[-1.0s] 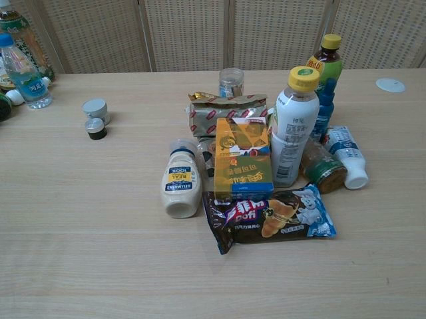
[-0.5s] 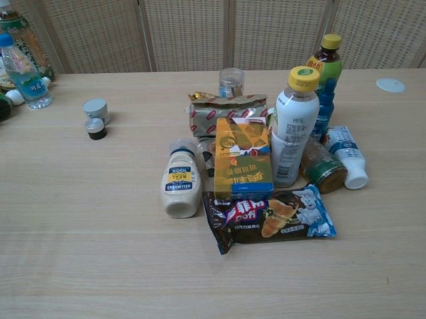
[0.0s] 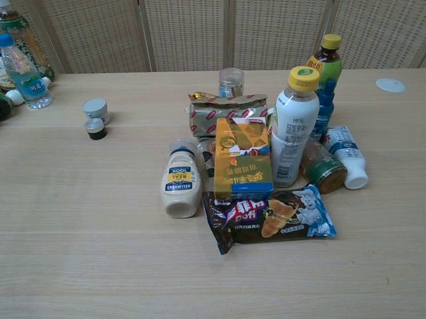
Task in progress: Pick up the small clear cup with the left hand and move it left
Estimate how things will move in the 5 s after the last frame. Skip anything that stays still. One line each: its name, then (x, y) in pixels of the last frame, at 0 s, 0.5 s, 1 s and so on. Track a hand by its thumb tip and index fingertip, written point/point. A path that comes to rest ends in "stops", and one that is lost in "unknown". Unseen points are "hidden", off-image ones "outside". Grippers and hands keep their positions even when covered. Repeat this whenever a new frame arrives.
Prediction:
small clear cup with gray lid: (97, 112) (97, 112) (97, 112) (97, 112) (97, 112) (97, 112) (81, 125) (41, 158) (38, 160) stops
tiny dark jar with silver lid: (96, 129) (96, 129) (96, 129) (96, 129) (96, 129) (96, 129) (91, 136) (79, 153) stops
left robot hand: outside (19, 107)/(36, 49) (62, 114)/(70, 59) (86, 129)/(100, 84) (98, 134)/(112, 90) (108, 140)/(122, 96) (104, 150)/(121, 107) (78, 163)/(100, 120) (45, 161)/(78, 110) (5, 178)/(43, 124) (28, 179)/(57, 126)

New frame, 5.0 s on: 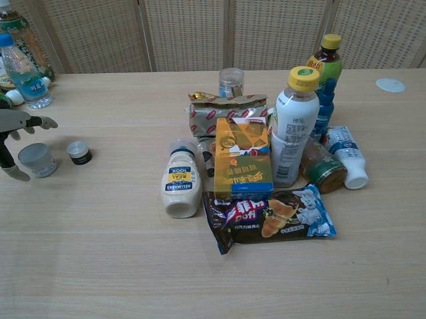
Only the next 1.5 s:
small clear cup with gray lid: (38, 160) (37, 161) (25, 127) (16, 86)
left robot hand: (28, 179)/(57, 126) (39, 174)/(49, 148) (26, 139)/(36, 113) (16, 99)/(28, 72)

